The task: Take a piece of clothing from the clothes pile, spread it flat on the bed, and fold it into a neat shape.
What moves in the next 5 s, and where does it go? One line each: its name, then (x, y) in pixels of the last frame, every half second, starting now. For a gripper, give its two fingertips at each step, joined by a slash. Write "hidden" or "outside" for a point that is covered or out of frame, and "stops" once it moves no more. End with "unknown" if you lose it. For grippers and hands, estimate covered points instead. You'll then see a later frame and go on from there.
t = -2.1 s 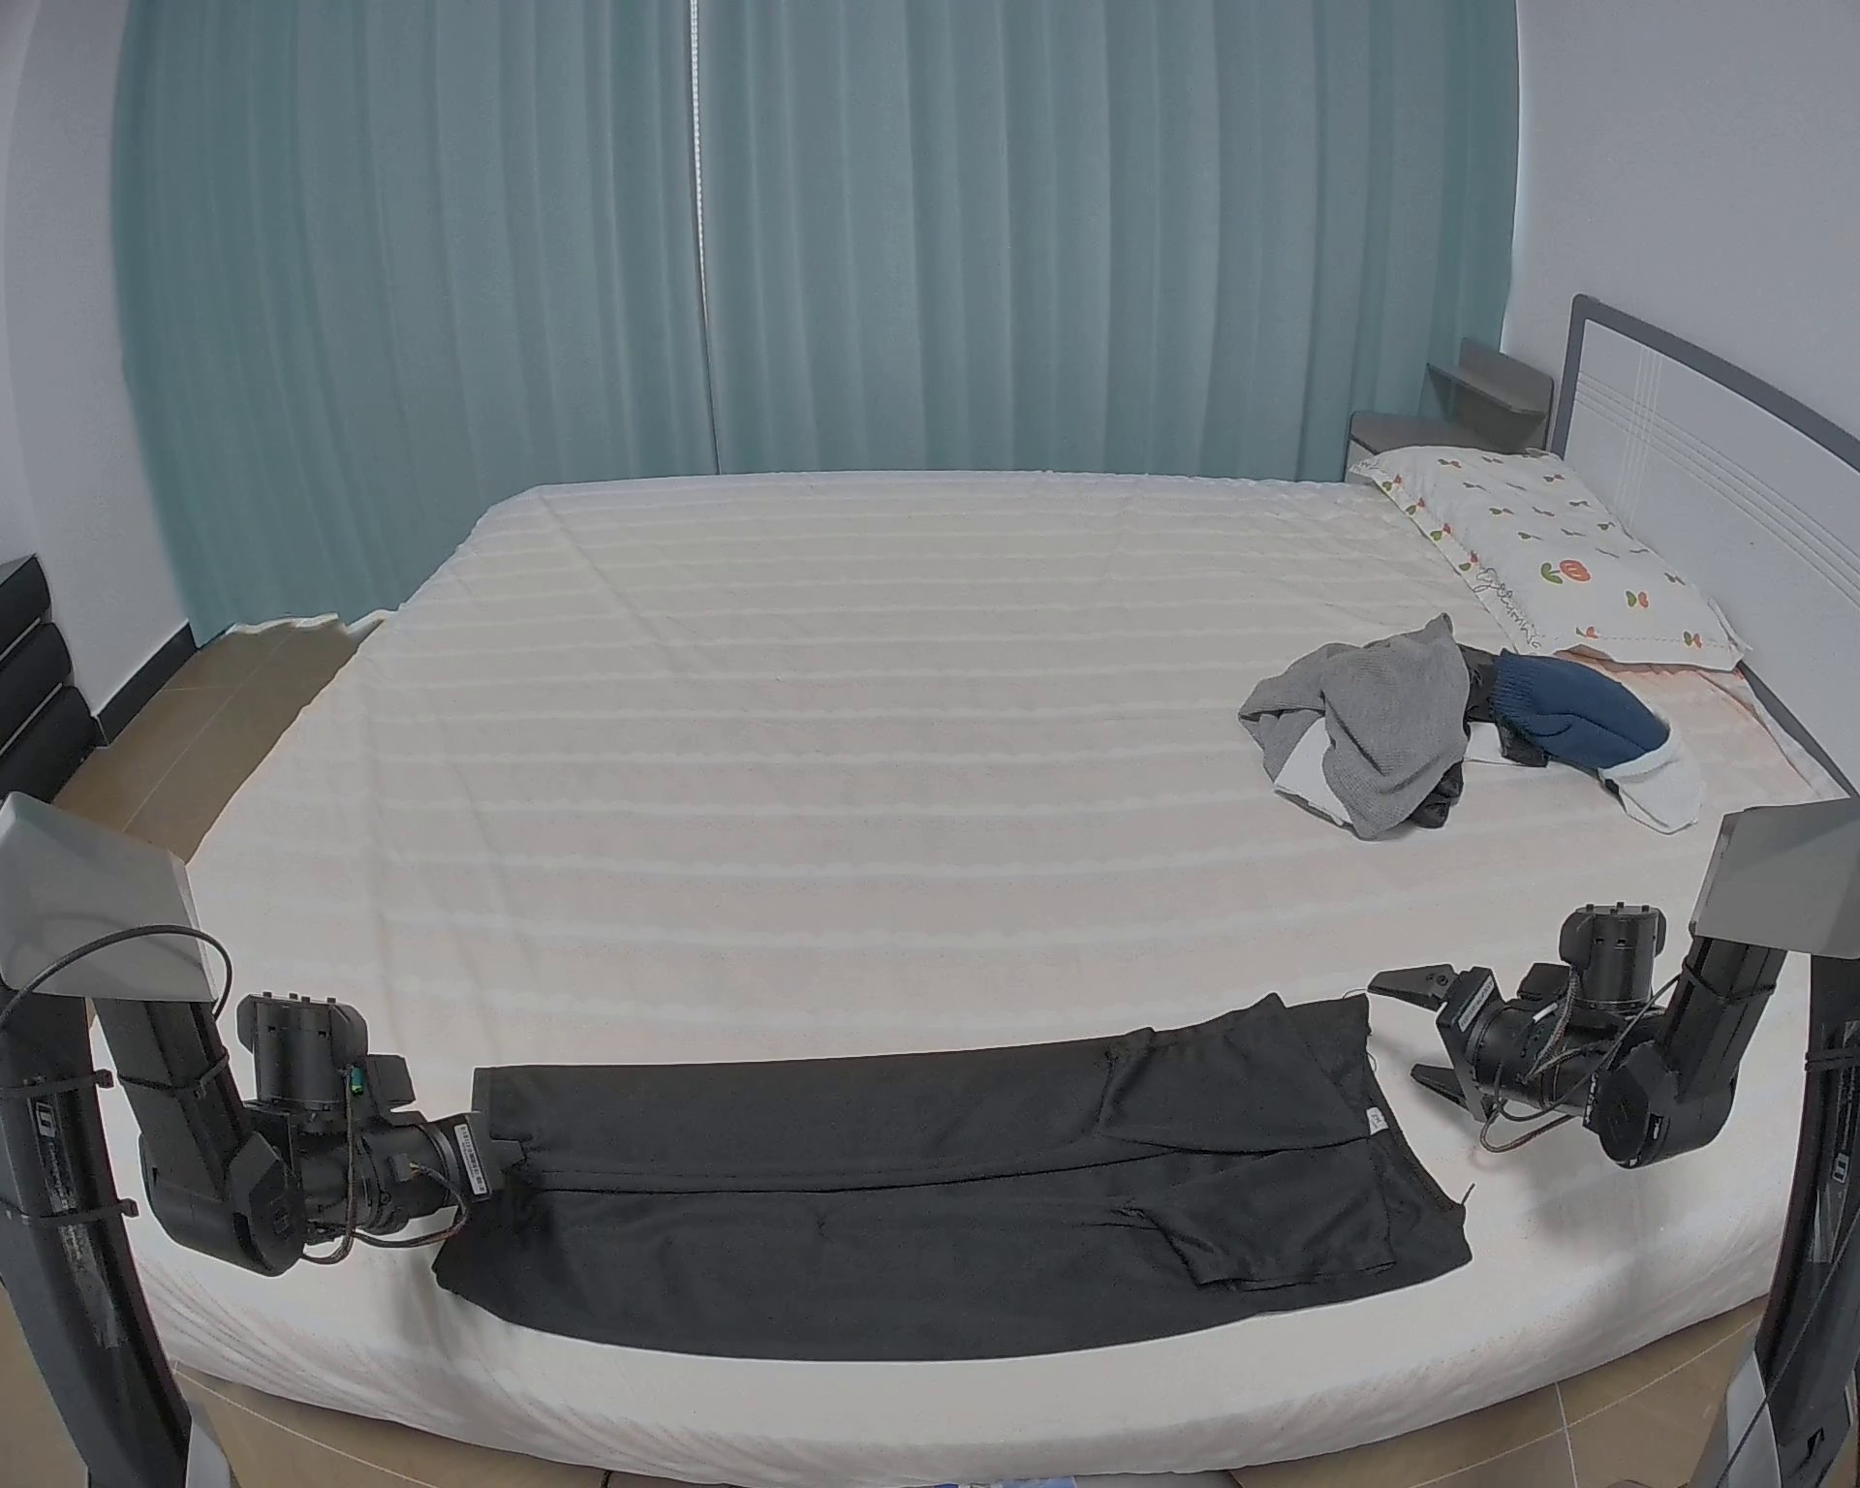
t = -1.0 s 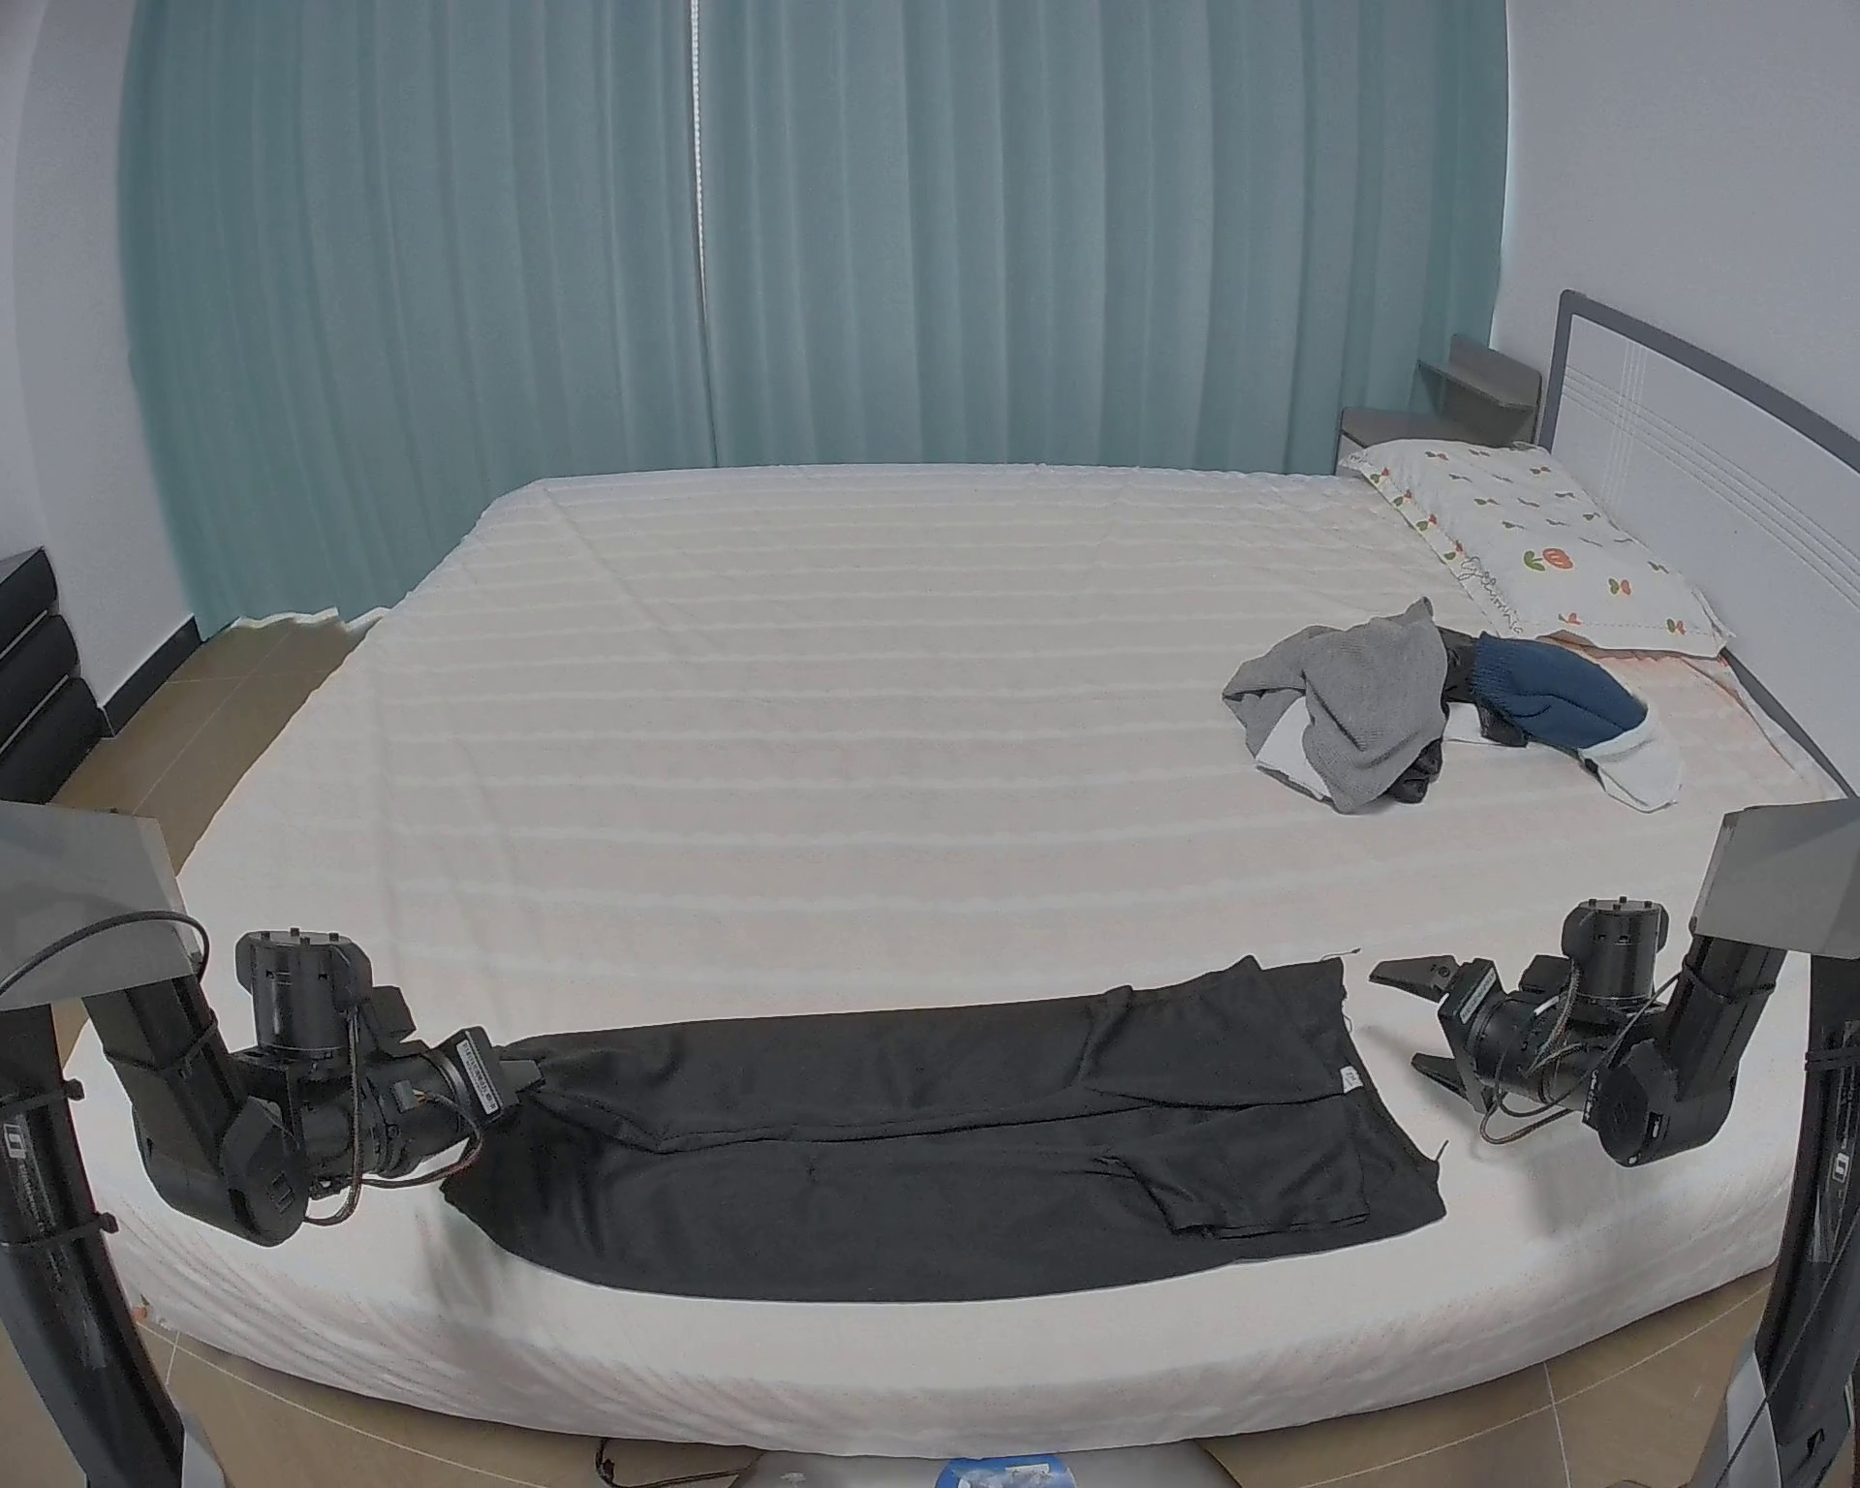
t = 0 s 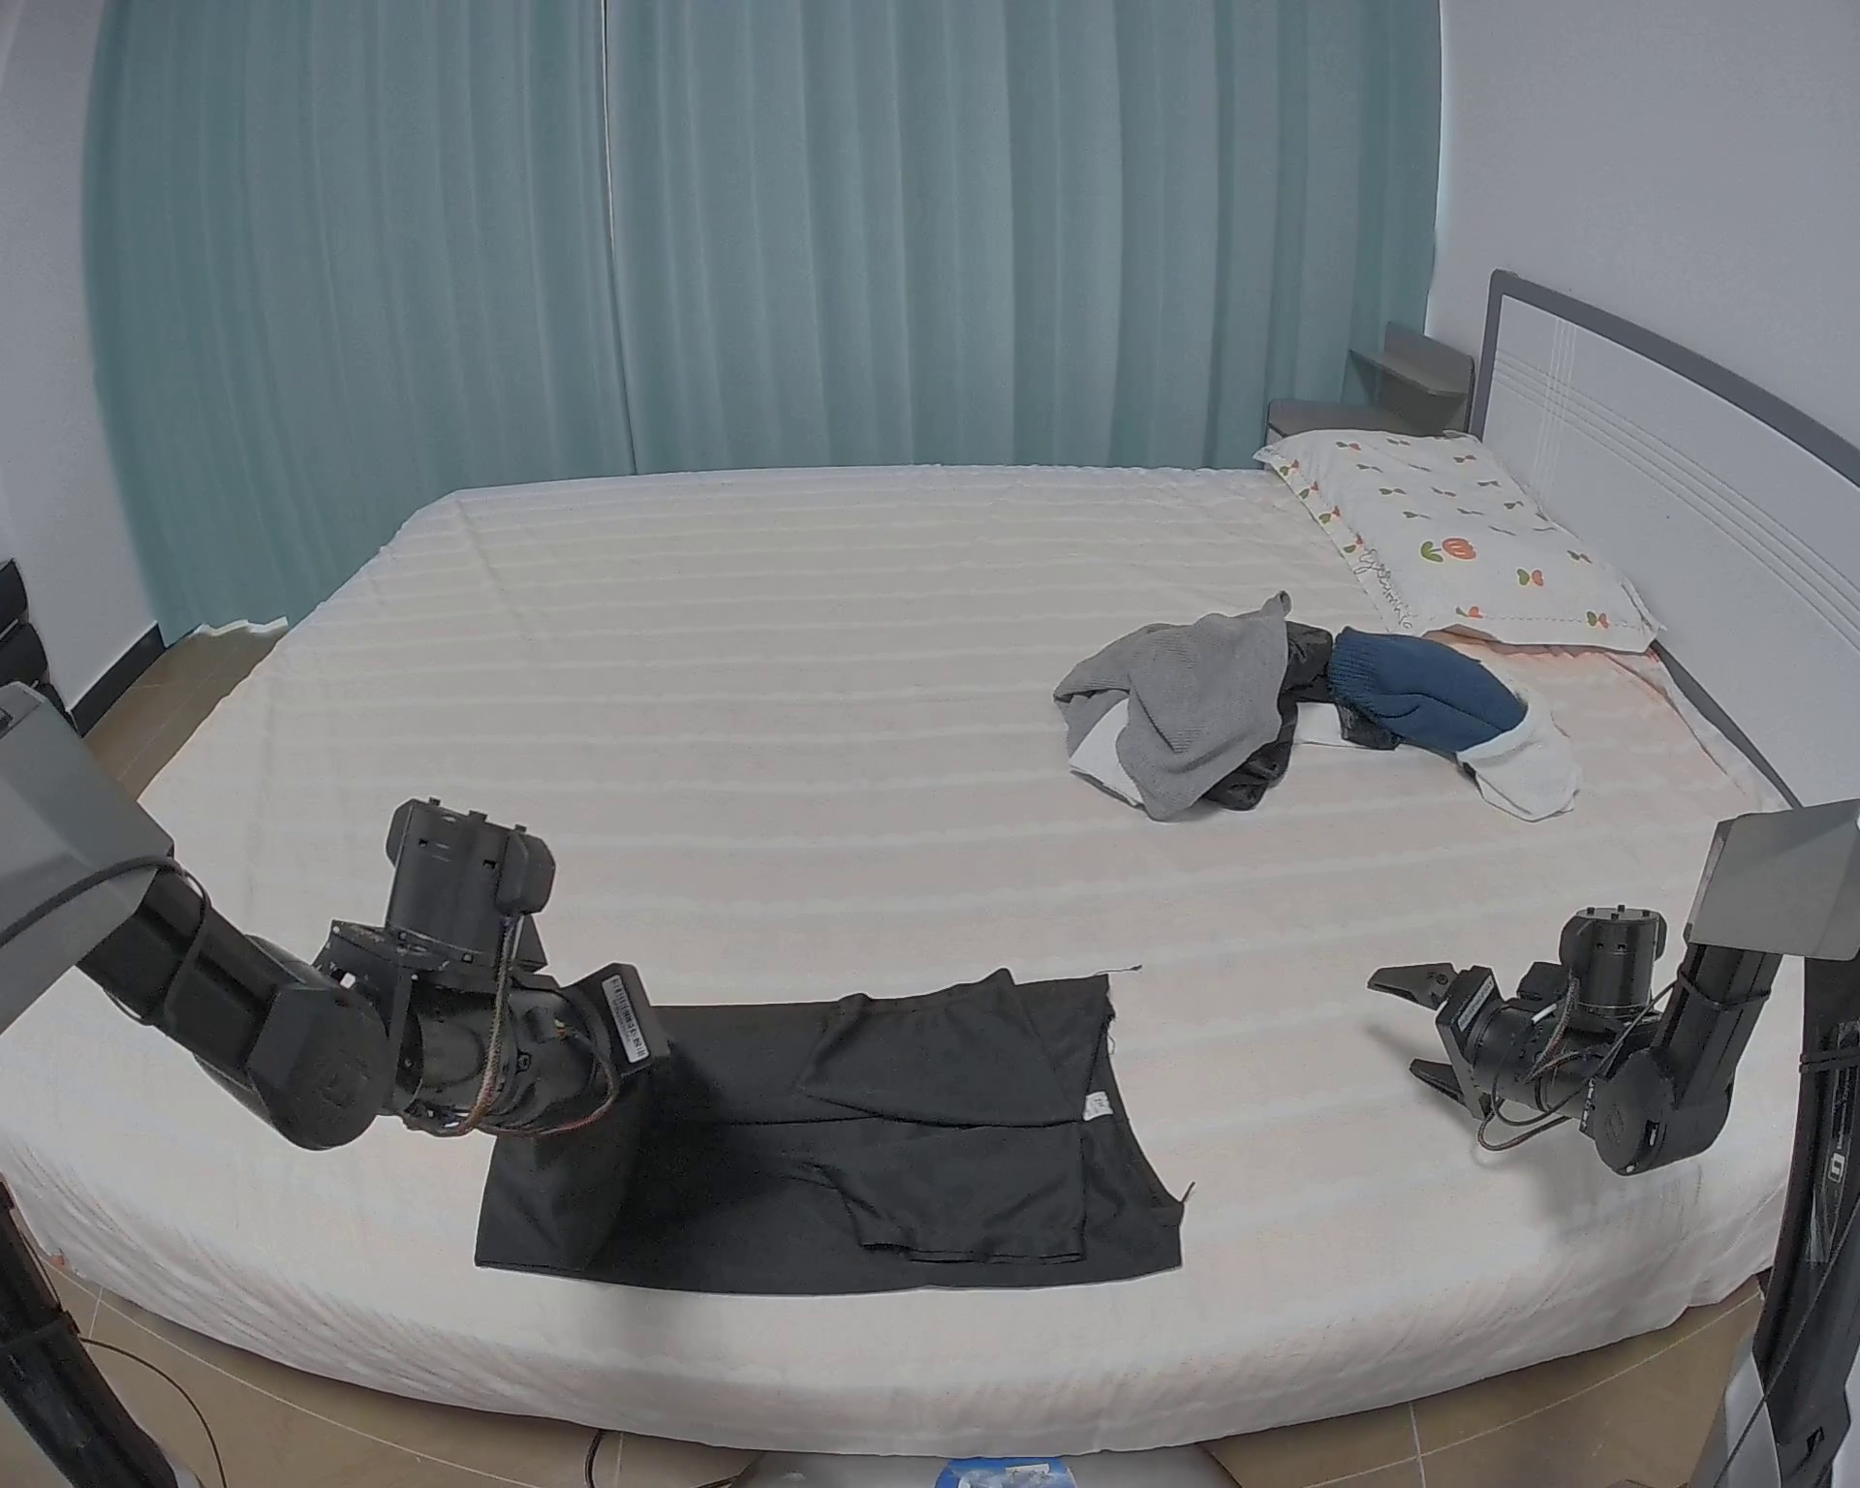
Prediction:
black trousers: (828, 1136) (791, 1145) (753, 1153) (738, 1157) (794, 1158) (885, 1163) (974, 1169) (1063, 1175) (1099, 1177) stops
robot's left gripper: (662, 1050)/(673, 1044) (787, 1013)/(798, 1008) (779, 1074)/(912, 1015) (730, 1091)/(861, 1016) (609, 1116)/(690, 1007) (567, 1137)/(640, 1028) (569, 1151)/(641, 1047) stops
robot's right gripper: (1382, 968)/(1420, 1051) (1381, 969)/(1420, 1053) (1380, 973)/(1420, 1056) (1380, 973)/(1419, 1056) (1379, 973)/(1419, 1056) (1287, 1007)/(1357, 1072) (1128, 1081)/(1250, 1101) (1133, 1118)/(1267, 1094) (1263, 1185)/(1393, 1152) (1333, 1147)/(1451, 1141) (1264, 1139)/(1366, 1174)

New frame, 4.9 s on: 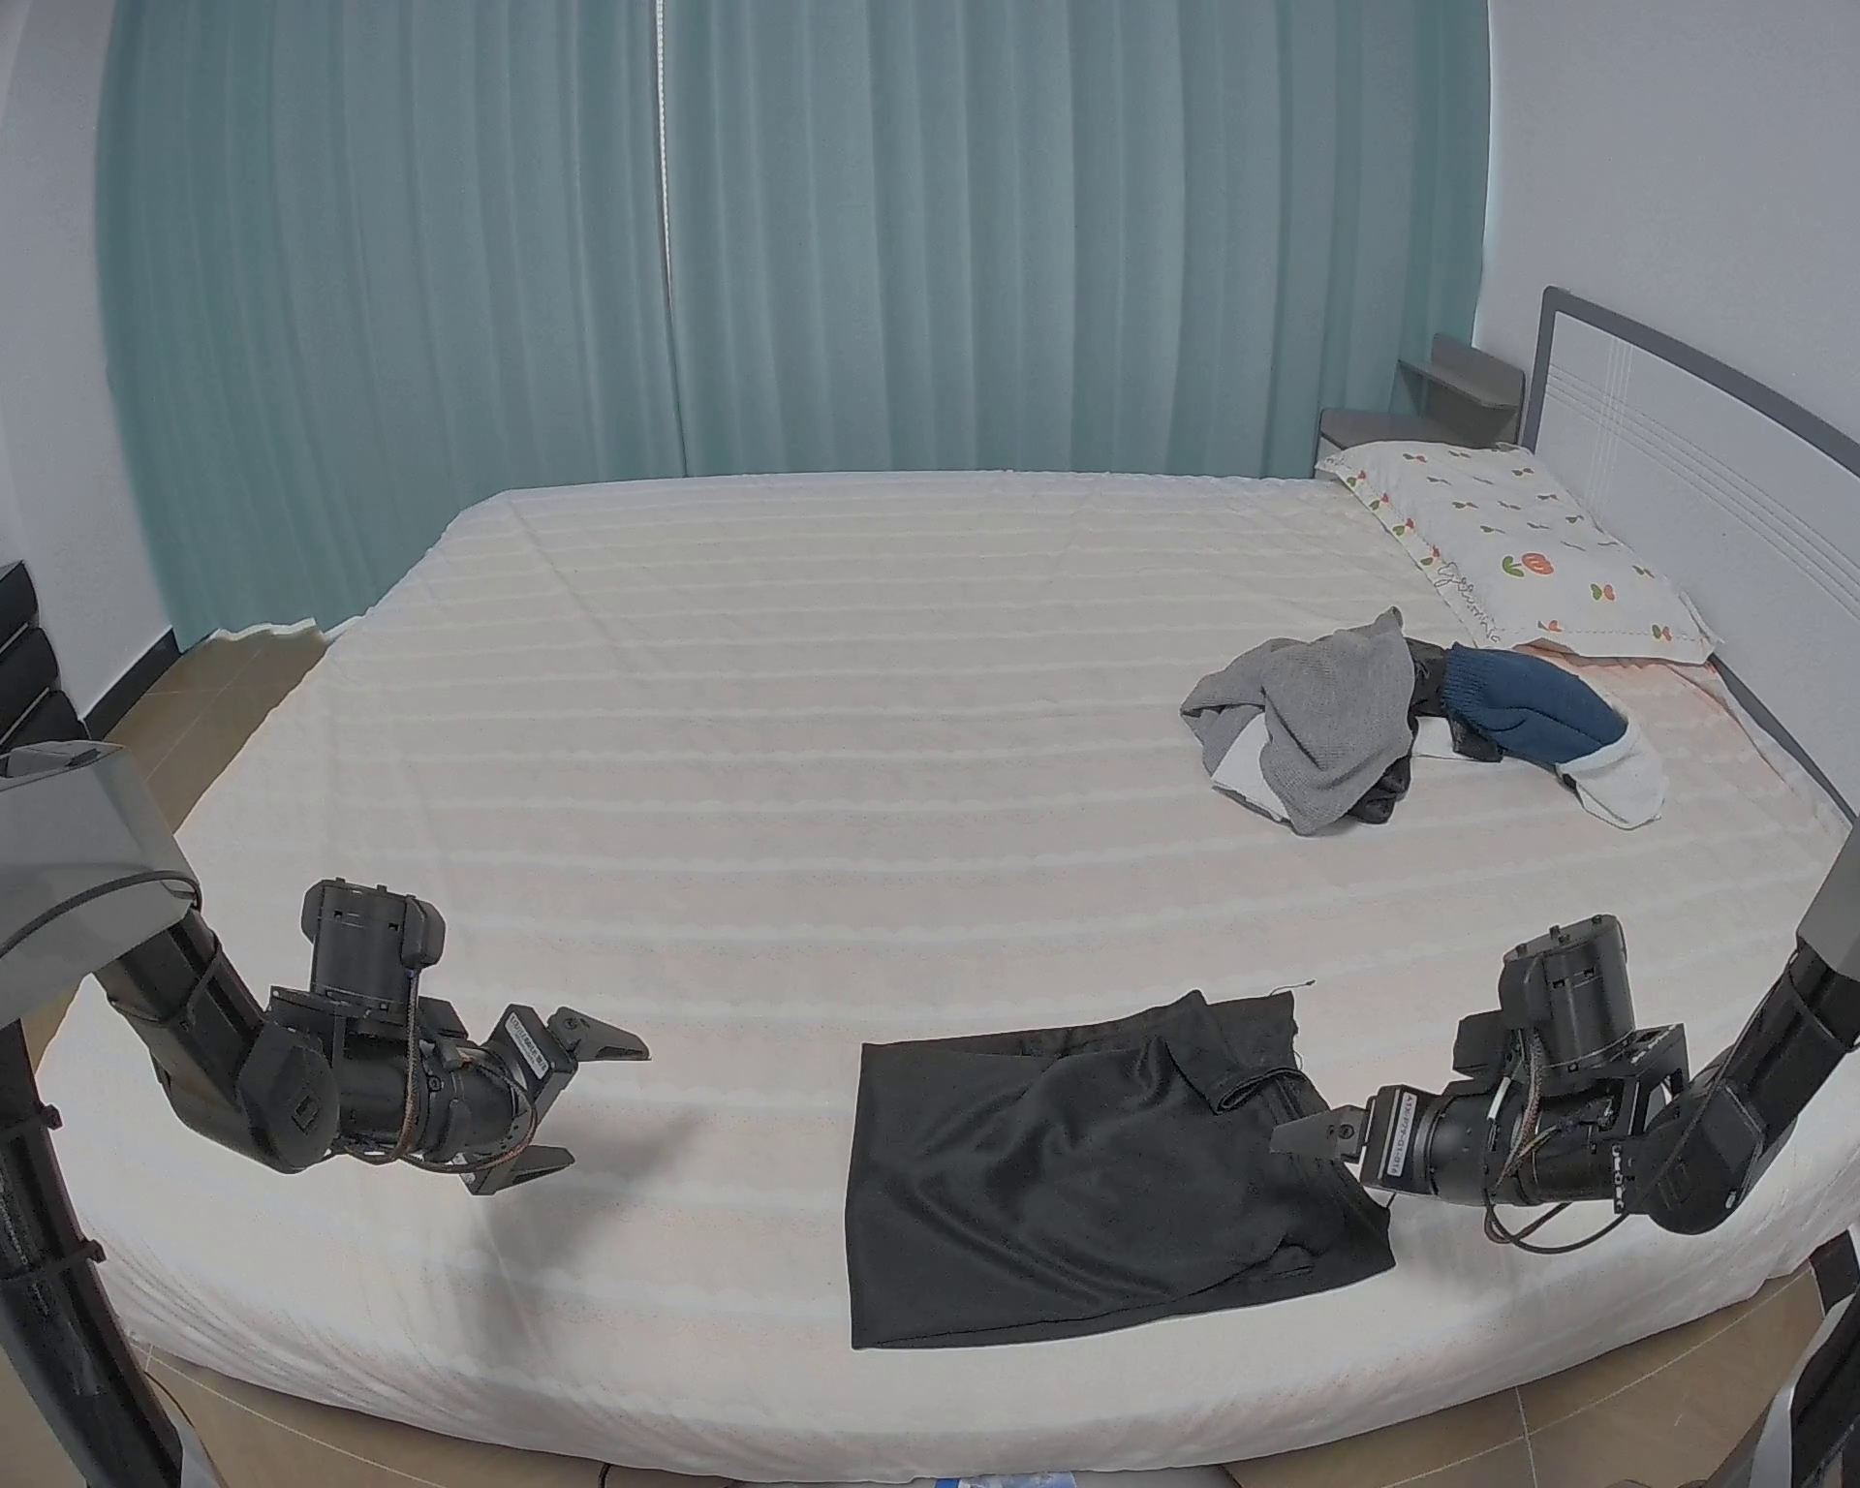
black trousers: (1099, 1177) (1099, 1177) (1099, 1177) (1101, 1177) (1101, 1177) (1101, 1177) (1101, 1177) (1100, 1177) (1086, 1178) (1056, 1179) (1032, 1180)
robot's left gripper: (571, 1156)/(644, 1054) (572, 1156)/(645, 1054) (573, 1157)/(646, 1055) (573, 1157)/(645, 1055) (572, 1157)/(645, 1055) (573, 1156)/(646, 1054) (574, 1155)/(647, 1054) (575, 1148)/(646, 1044) (591, 1149)/(665, 1046) (643, 1076)/(733, 984) (740, 1042)/(837, 964)
robot's right gripper: (1276, 1126)/(1381, 1156) (1264, 1177)/(1343, 1202) (1369, 1214)/(1375, 1215) (1358, 1215)/(1422, 1220) (1248, 1058)/(1344, 1101) (1123, 1030)/(1213, 1096) (1217, 933)/(1289, 1008) (1253, 929)/(1320, 1004) (1244, 939)/(1310, 1013) (1193, 947)/(1265, 1009) (1166, 945)/(1240, 1003)

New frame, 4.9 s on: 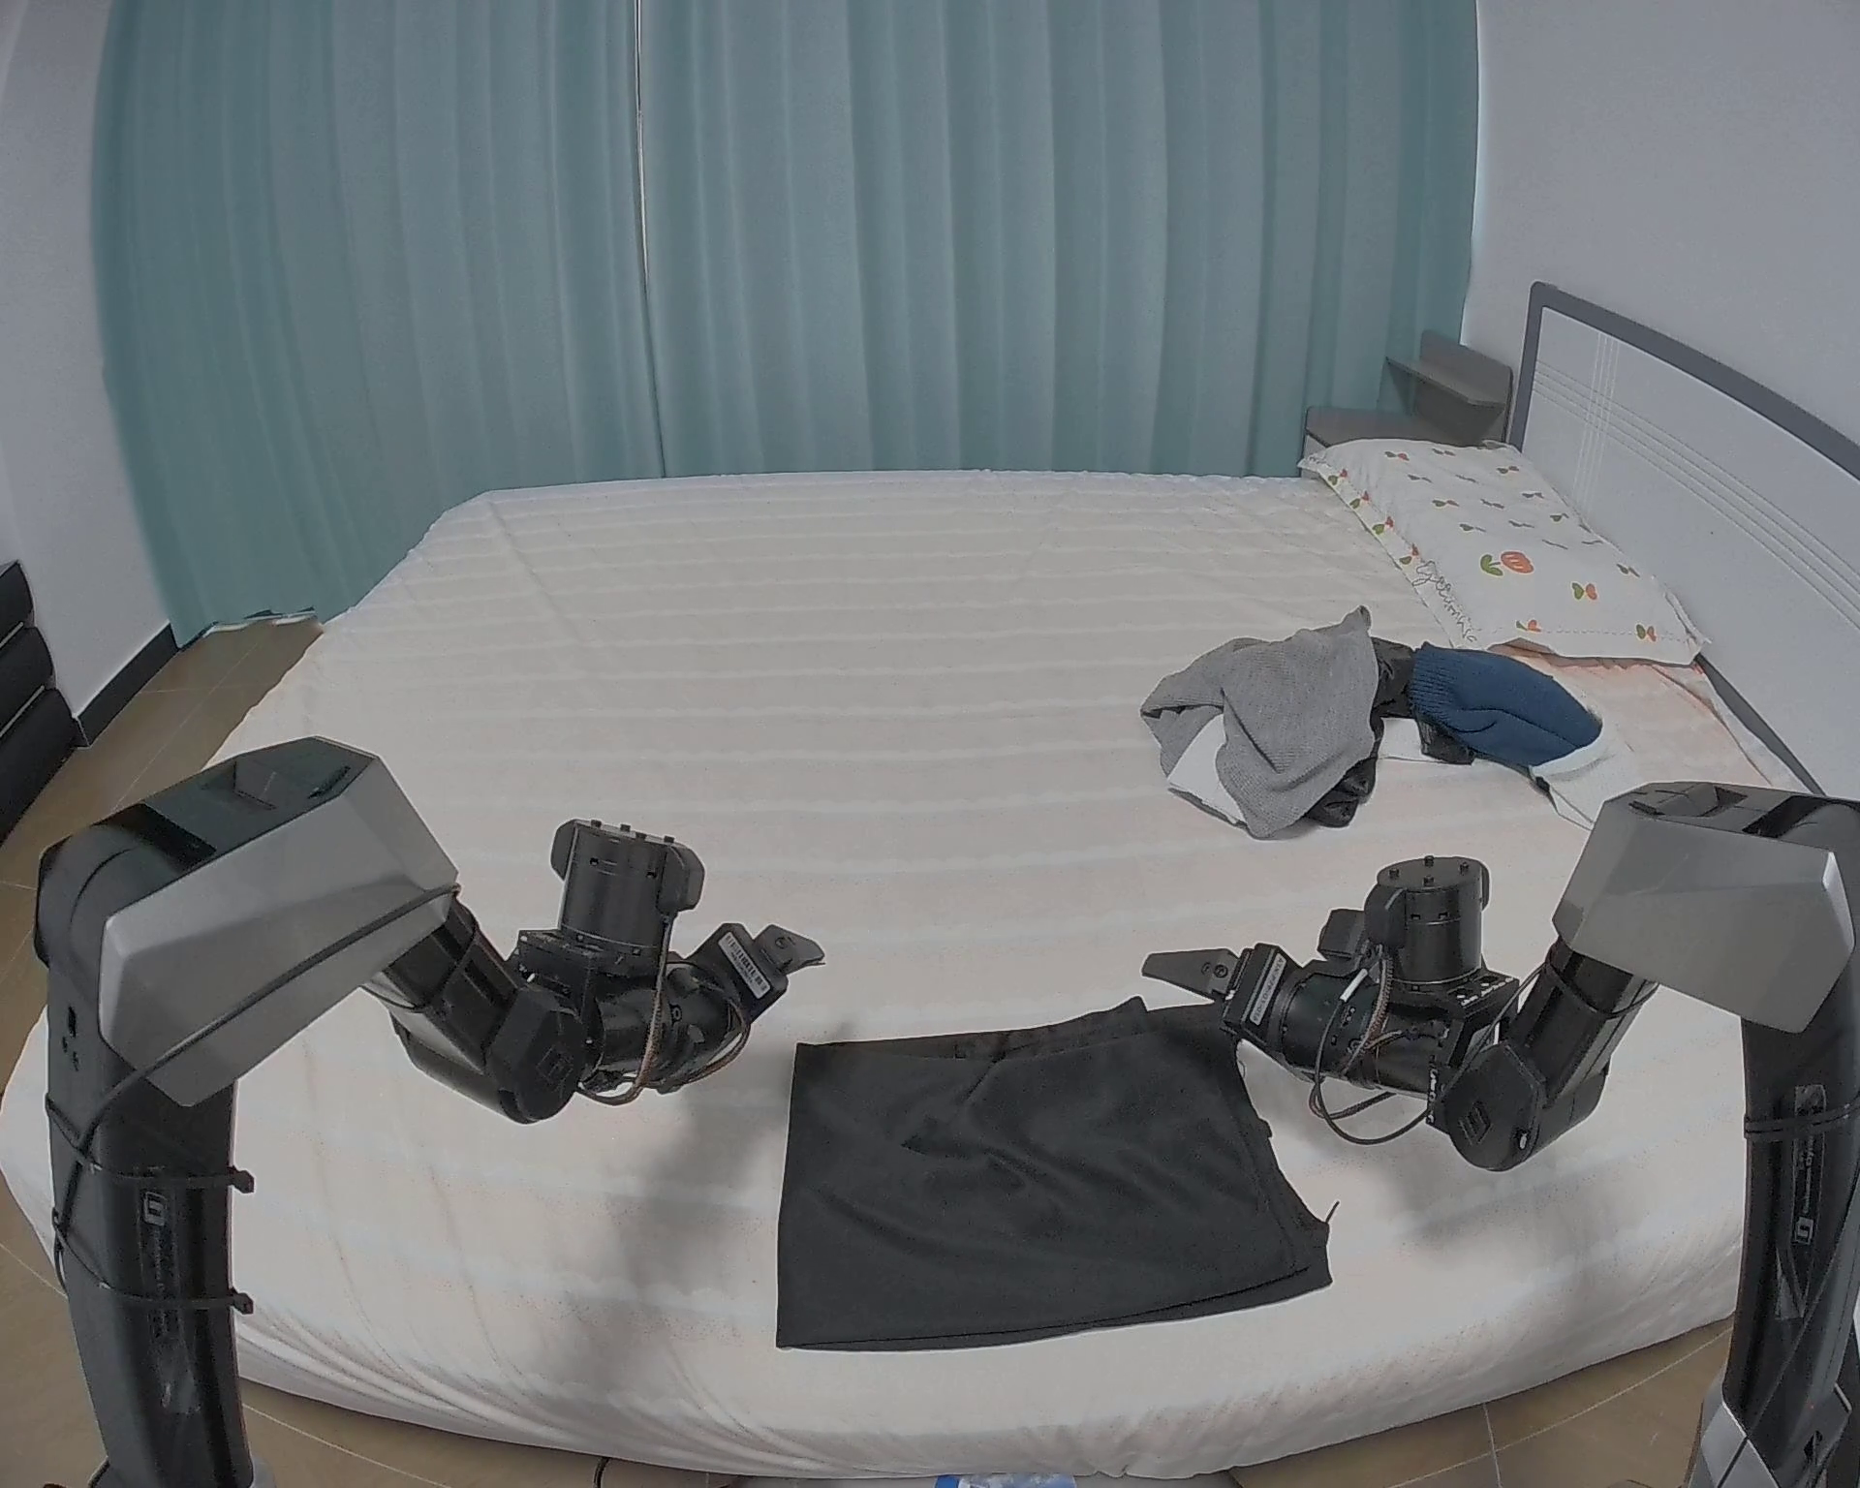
black trousers: (1032, 1180) (1032, 1180) (1032, 1180) (1032, 1180) (1032, 1180) (1034, 1178) (1035, 1177) (1035, 1177) (1035, 1158) (1035, 1126) (1035, 1107)
robot's left gripper: (728, 1038)/(821, 955) (775, 1072)/(880, 1004) (800, 1035)/(806, 1031) (789, 1036)/(795, 1032) (788, 1035)/(793, 1031) (784, 1039)/(790, 1035) (785, 1043)/(791, 1039) (739, 1076)/(835, 999) (714, 1092)/(806, 1009) (729, 1103)/(823, 1021) (730, 1102)/(824, 1021)
robot's right gripper: (1162, 946)/(1237, 1004) (1172, 943)/(1245, 1001) (1160, 951)/(1236, 1003) (1156, 960)/(1232, 1011) (1197, 1007)/(1201, 1009) (1229, 978)/(1233, 981) (1234, 972)/(1238, 975) (1217, 938)/(1285, 1000) (1227, 1070)/(1304, 1122) (1222, 1086)/(1301, 1131) (1210, 1087)/(1290, 1131)

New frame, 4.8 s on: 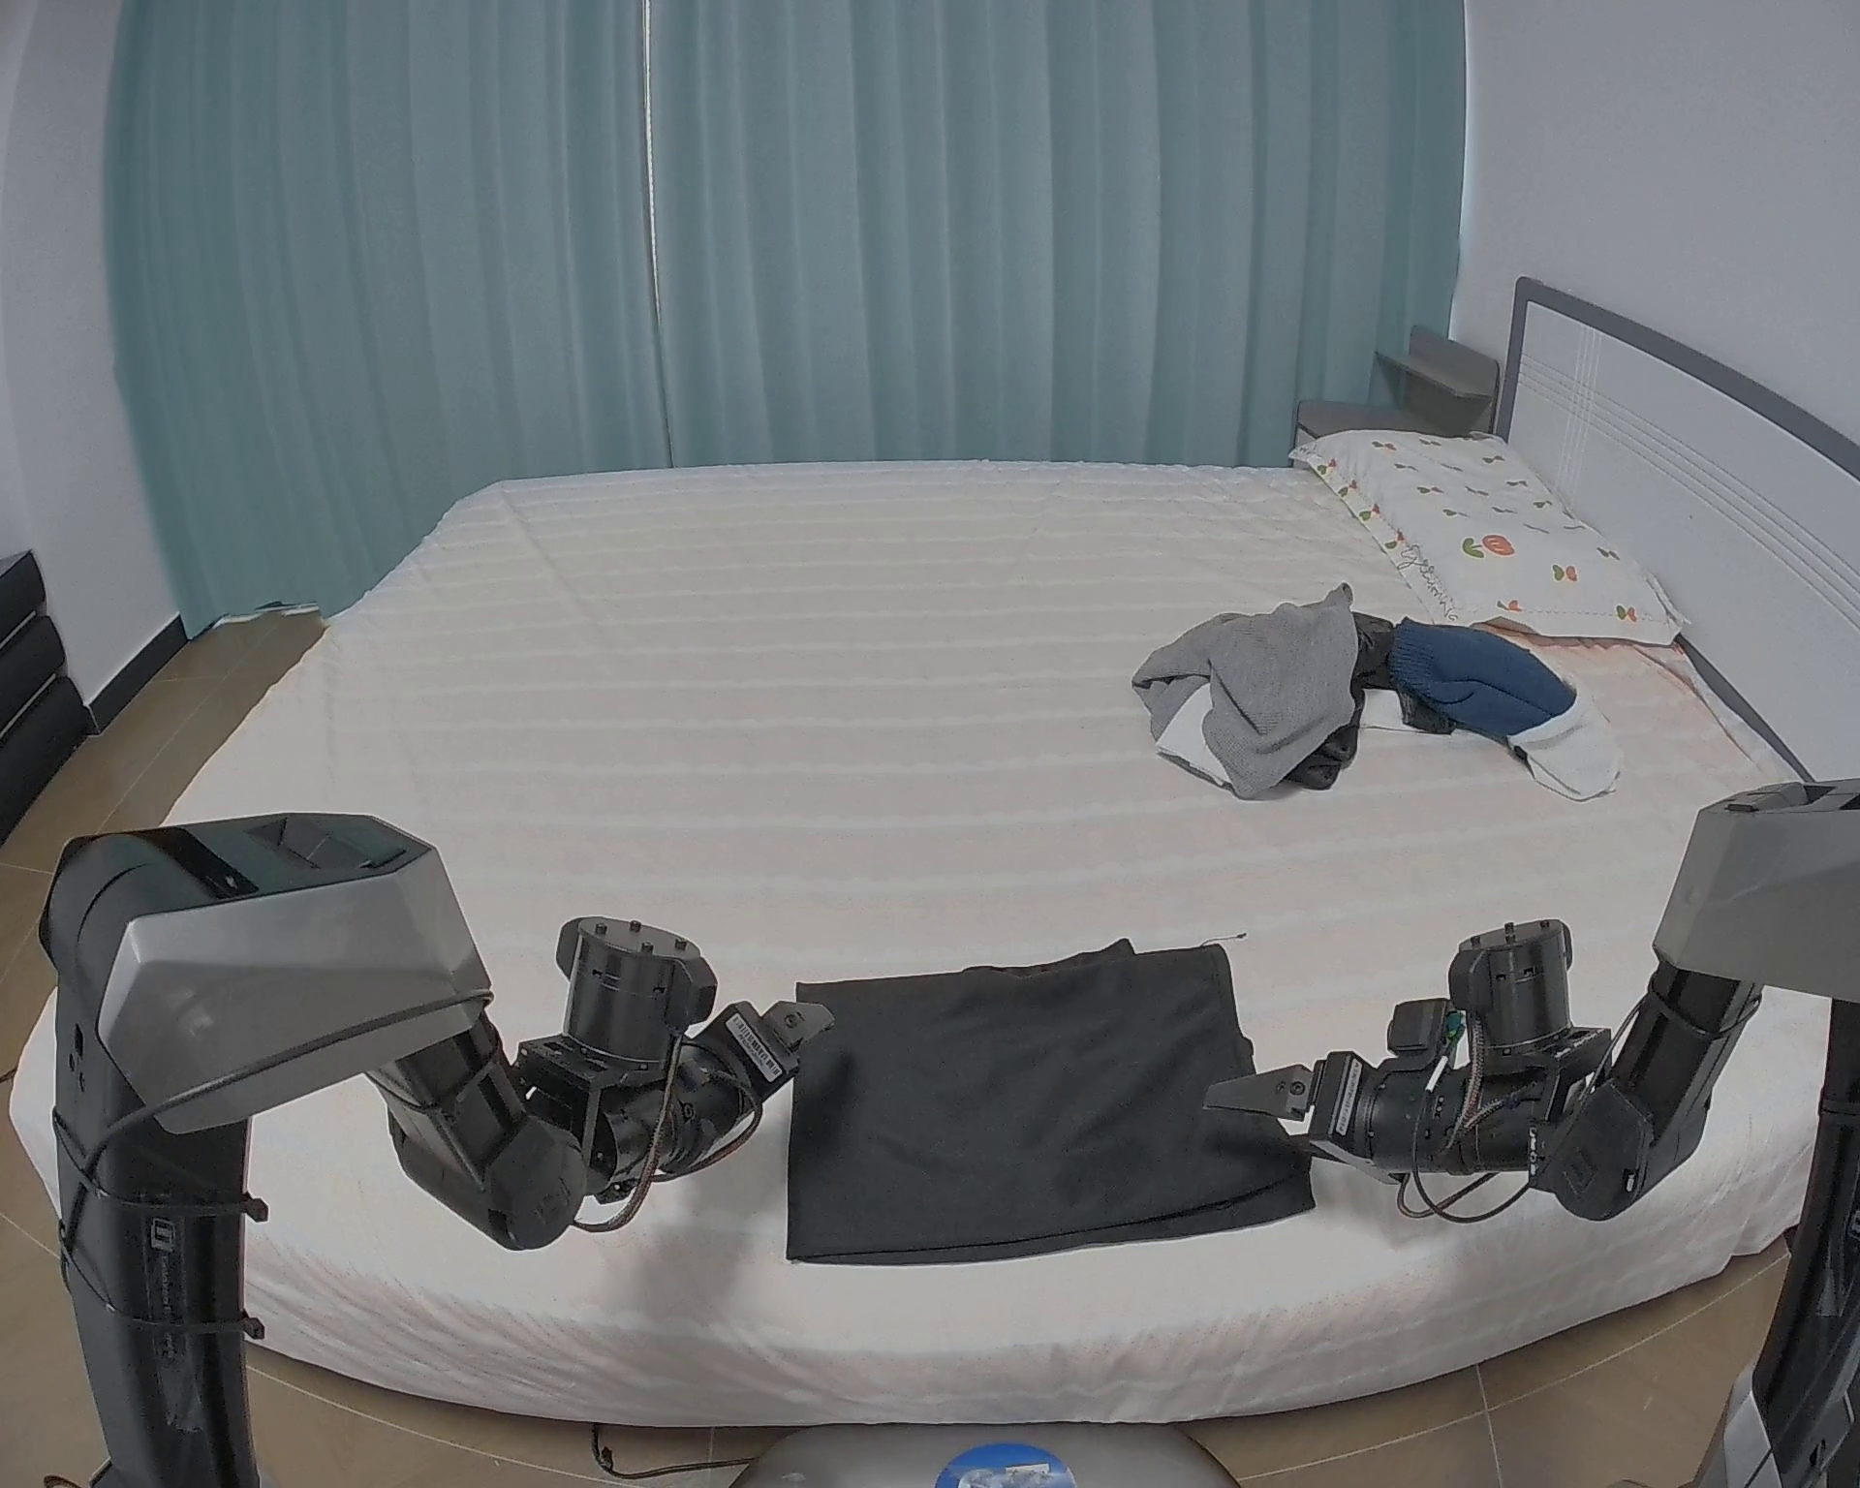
black trousers: (1035, 1107) (1036, 1107) (1037, 1107) (1038, 1107) (1038, 1127) (1040, 1171) stops
robot's right gripper: (1214, 1082)/(1293, 1127) (1255, 1120)/(1269, 1127) (1285, 1138)/(1290, 1139) (1266, 1125)/(1311, 1140) (1235, 966)/(1306, 1029) (1193, 950)/(1259, 1016) (1232, 988)/(1236, 991) (1251, 975)/(1255, 979) (1257, 975)/(1260, 978) (1260, 975)/(1263, 979) (1236, 936)/(1293, 1007)

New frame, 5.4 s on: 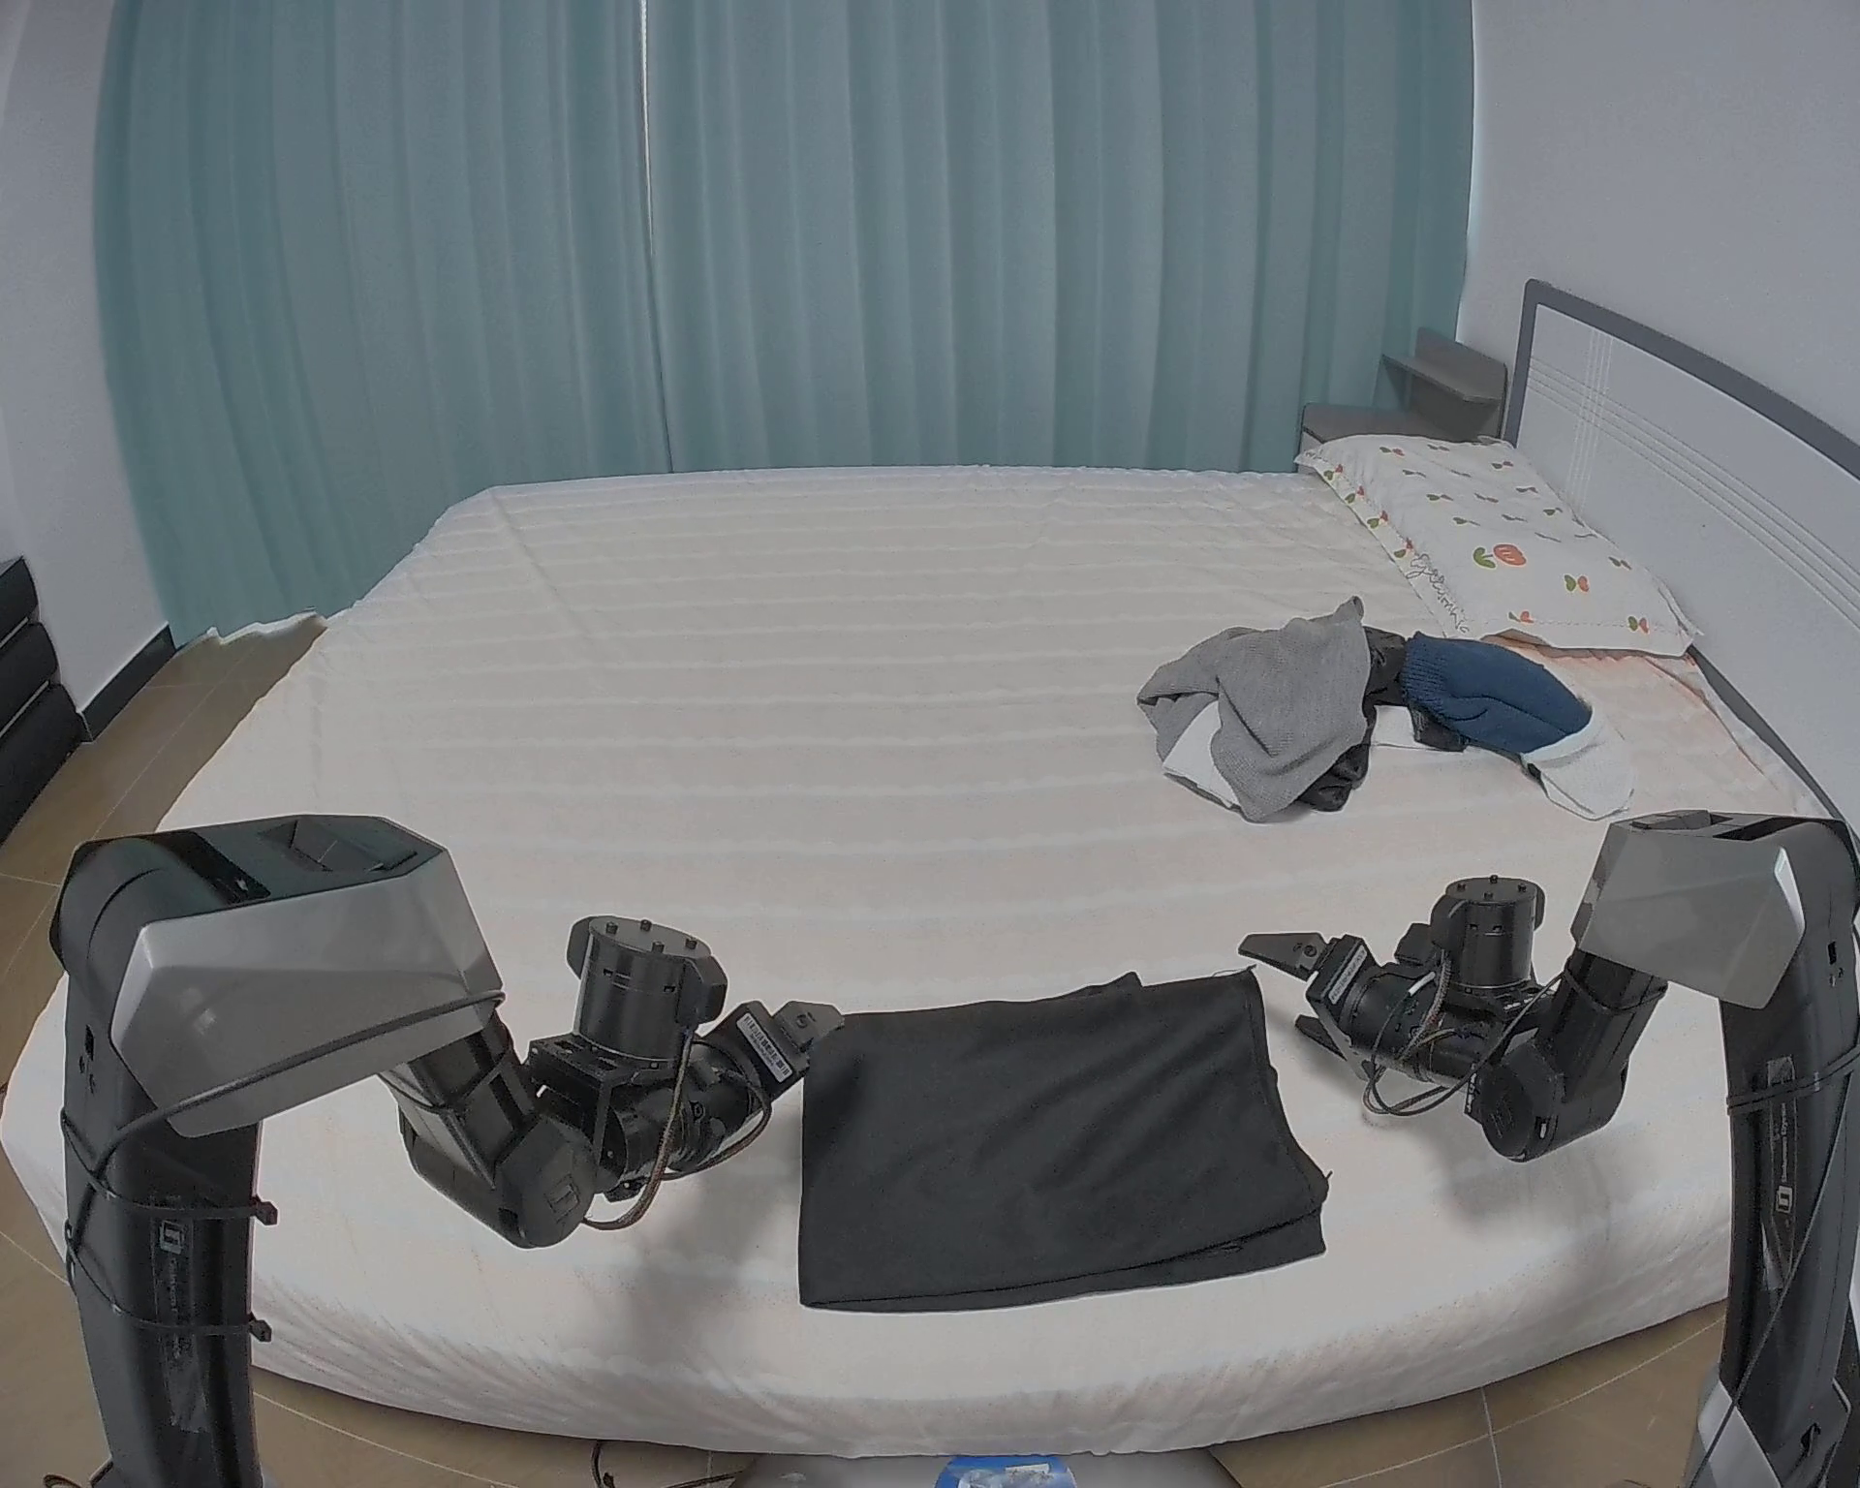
robot's left gripper: (737, 1100)/(835, 1024) (779, 1132)/(889, 1078) (799, 1124)/(912, 1076) (847, 1105)/(856, 1101) (842, 1109)/(850, 1106) (834, 1115)/(842, 1111) (820, 1113)/(828, 1109) (799, 1114)/(807, 1110) (789, 1114)/(797, 1110) (775, 1140)/(824, 1116) (736, 1146)/(844, 1084)

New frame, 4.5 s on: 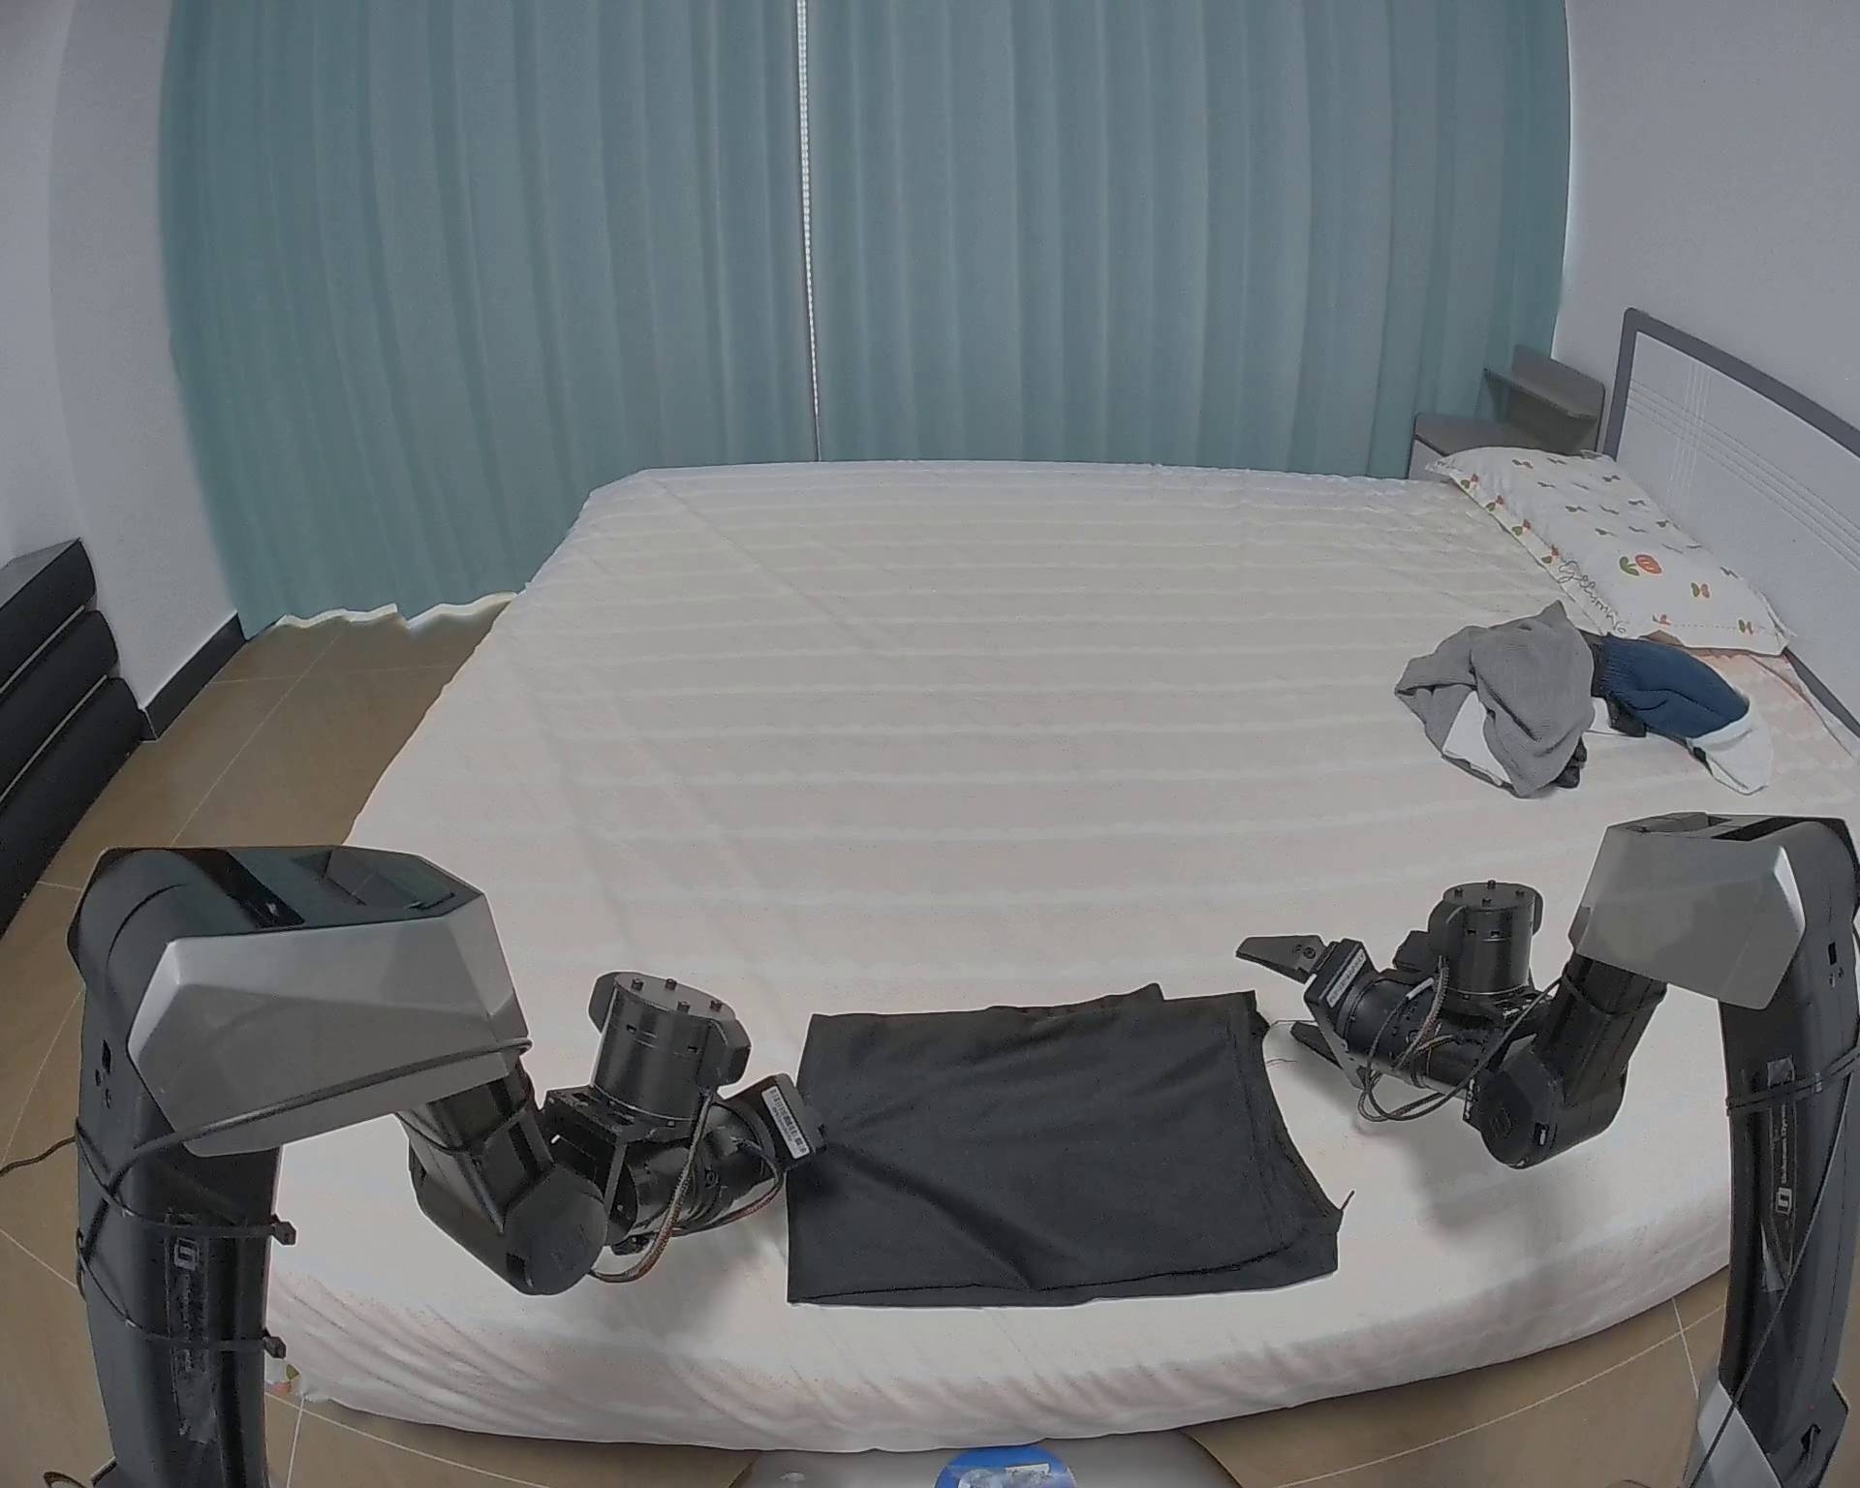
robot's left gripper: (775, 1140)/(824, 1116) (736, 1146)/(844, 1084) (650, 1095)/(751, 1019) (480, 987)/(579, 894) (253, 883)/(368, 808) outside/(96, 926) outside outside outside outside/(73, 1190) (85, 1231)/(218, 1309)
robot's right gripper: (1256, 934)/(1304, 1015) (1255, 939)/(1304, 1019) (1263, 949)/(1320, 1023) (1314, 929)/(1398, 975) (1469, 858)/(1562, 873) (1617, 910)/(1711, 871) (1676, 1136)/(1769, 1044) (1783, 1274)/outside (1816, 1229)/outside (1740, 1267)/(1853, 1154) (1724, 1275)/(1830, 1198)

